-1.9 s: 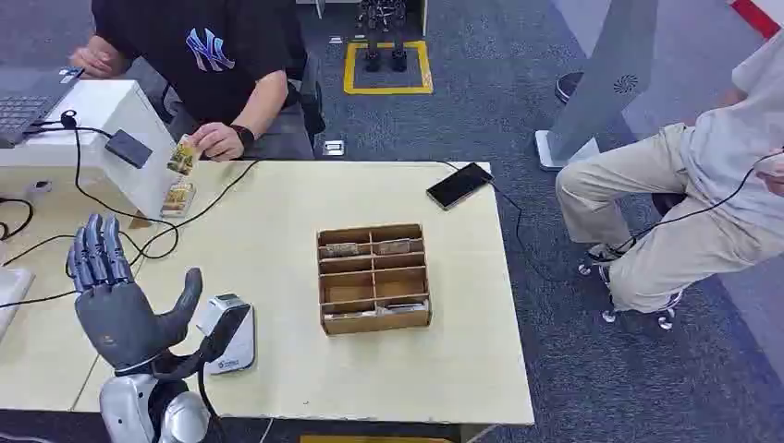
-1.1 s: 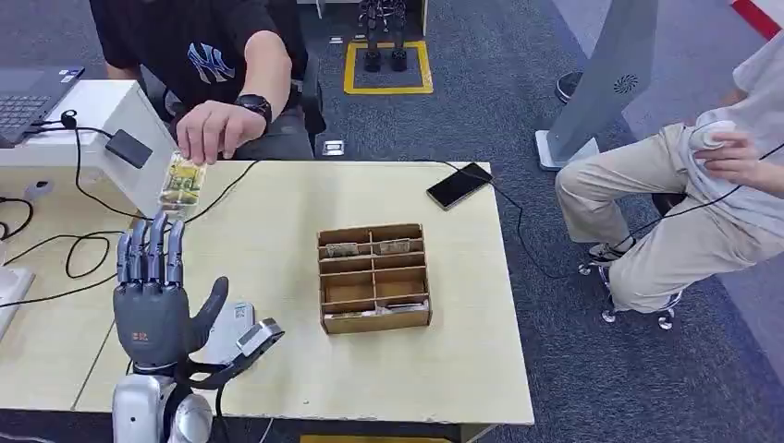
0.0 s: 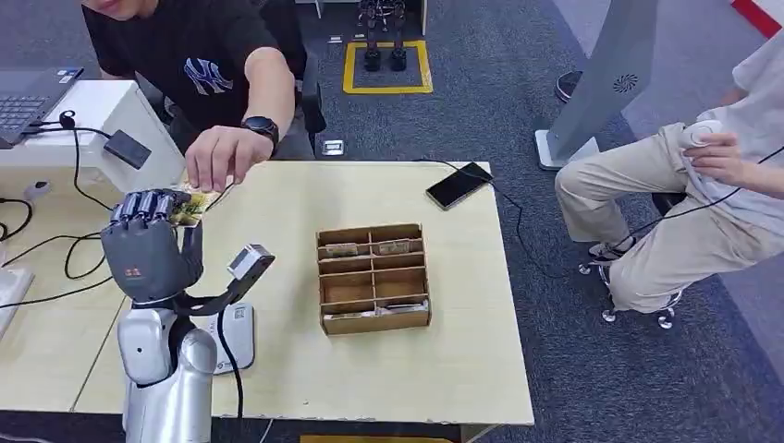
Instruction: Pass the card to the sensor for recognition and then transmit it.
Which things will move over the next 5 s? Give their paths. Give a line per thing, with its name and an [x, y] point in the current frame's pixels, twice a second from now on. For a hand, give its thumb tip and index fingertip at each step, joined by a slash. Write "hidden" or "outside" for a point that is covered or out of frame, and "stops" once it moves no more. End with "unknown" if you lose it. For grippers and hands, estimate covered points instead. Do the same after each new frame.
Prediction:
yellow picture card: [196, 204] [196, 203] [162, 244] hidden hidden hidden [246, 317] [258, 315] [272, 288] [280, 242] [291, 216]
yellow picture card: [349, 314] [349, 314] [341, 319] [336, 324] stops
white card reader: [229, 335] [229, 335] [229, 335] [229, 335] [232, 328] [235, 323] [236, 321] [228, 324] [217, 328] stops
white handheld controller: [703, 136] [713, 181] [693, 235] [680, 245] [675, 249] [672, 253] [671, 256] [685, 201] [710, 129] [713, 100] [699, 88]
five-fingered robot hand: [196, 220]/[186, 197] [205, 215]/[200, 199] [179, 242]/[175, 233] [187, 280]/[185, 270] [214, 299]/[211, 289] [235, 313]/[231, 303] [246, 319]/[243, 309] [263, 320]/[258, 309] [275, 295]/[268, 283] [282, 251]/[271, 240] [293, 227]/[282, 214]
human hand with wristwatch on the left: [202, 182]/[195, 187] [212, 185]/[206, 151] [310, 239]/[338, 239] [223, 301]/[251, 306] [235, 290]/[247, 301] [248, 267]/[250, 282] [263, 229]/[265, 243] [248, 232]/[257, 246] [241, 249]/[259, 263] [269, 238]/[291, 248] [294, 211]/[307, 220]
human hand on the right: [701, 138]/[685, 153] [714, 185]/[699, 197] [692, 239]/[687, 247] [681, 248]/[677, 256] [679, 251]/[674, 260] [676, 254]/[669, 262] [673, 257]/[664, 264] [685, 203]/[673, 209] [710, 129]/[692, 138] [722, 94]/[695, 107] [713, 77]/[679, 92]

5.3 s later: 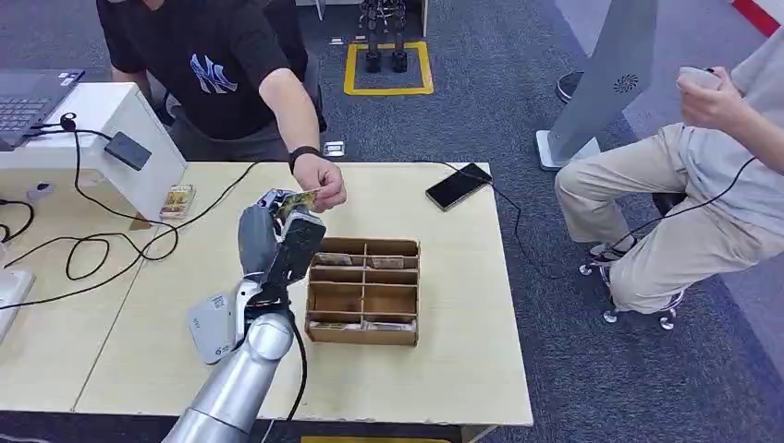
yellow picture card: [300, 199] [213, 184] stops
white card reader: [213, 328] [213, 328] [224, 326] [235, 325] [243, 324] stops
white handheld controller: [699, 80] [760, 61] hidden hidden [742, 107] [738, 111] [755, 104] [752, 111] [736, 123] [720, 135] [708, 145]
five-fingered robot hand: [298, 209]/[287, 195] [322, 206]/[254, 151] [306, 244]/[240, 167] [322, 290]/[272, 198] [364, 323]/[354, 236] [371, 320]/[390, 253] [382, 334]/[388, 257] [390, 349]/[379, 259] [376, 347]/[374, 267] [361, 345]/[368, 274] [351, 342]/[364, 279]
human hand with wristwatch on the left: [310, 195]/[314, 206] [214, 170]/[209, 174] [237, 240]/[241, 250] [247, 278]/[253, 302] [271, 260]/[284, 283] [311, 245]/[339, 246] [310, 251]/[328, 255] stops
human hand on the right: [715, 69]/[679, 81] [773, 54]/[746, 55] outside outside [739, 97]/[723, 104] [736, 101]/[719, 107] [761, 100]/[736, 101] [763, 108]/[732, 109] [741, 119]/[717, 121] [720, 129]/[701, 133] [705, 139]/[690, 144]

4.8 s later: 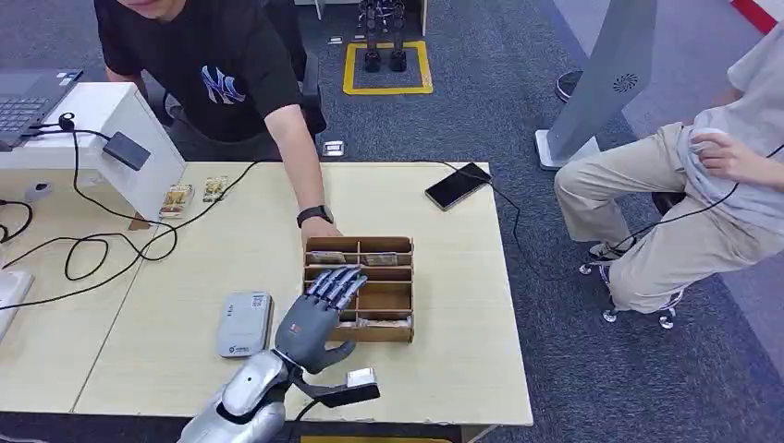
white handheld controller: [710, 142] [705, 149] [700, 156] [698, 164] [707, 168] [722, 163] [735, 152] [739, 148] [739, 150] [732, 153] [720, 165]
five-fingered robot hand: [353, 344]/[365, 279] [348, 340]/[363, 280] [344, 337]/[361, 280] [338, 338]/[358, 283] [329, 337]/[344, 278] [322, 337]/[334, 277] [318, 336]/[329, 278] [319, 334]/[330, 275] [322, 336]/[334, 276] [323, 339]/[337, 280] [321, 332]/[332, 301]
human hand on the right: [707, 136]/[692, 141] [703, 143]/[687, 149] [700, 150]/[682, 157] [698, 160]/[681, 168] [707, 164]/[690, 170] [721, 157]/[703, 165] [734, 146]/[716, 153] [740, 141]/[722, 147] [740, 142]/[721, 149] [734, 146]/[716, 155] [722, 158]/[705, 169]

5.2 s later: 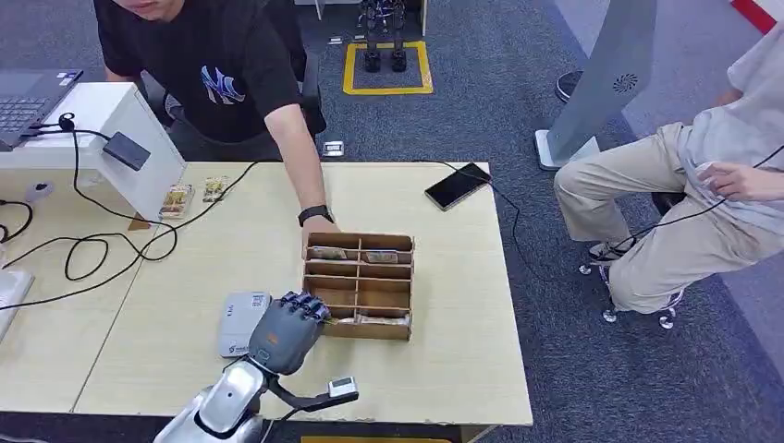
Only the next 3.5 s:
yellow picture card: [330, 319] [320, 308] [321, 287] [314, 242] [295, 194] [284, 148] [258, 153] hidden
white handheld controller: [714, 173] [733, 145] [760, 87] [724, 71] [650, 79] [629, 106] [651, 106] [692, 94]
five-fingered robot hand: [318, 326]/[327, 316] [318, 314]/[330, 303] [312, 291]/[319, 280] [294, 244]/[290, 231] [274, 198]/[269, 184] [271, 156]/[260, 143] [261, 165]/[232, 146] [282, 175]/[213, 143]
human hand with wristwatch on the left: [304, 255]/[322, 251] [305, 254]/[323, 250] [301, 236]/[318, 241] [294, 204]/[313, 219] [303, 176]/[320, 196] [300, 148]/[299, 189] [257, 155]/[255, 163] [219, 149]/[212, 149]
human hand on the right: [714, 165]/[699, 177] [732, 140]/[716, 153] [763, 87]/[746, 98] [733, 64]/[716, 74] [652, 68]/[634, 89] [627, 94]/[613, 115] [651, 92]/[633, 116] [697, 81]/[673, 104]

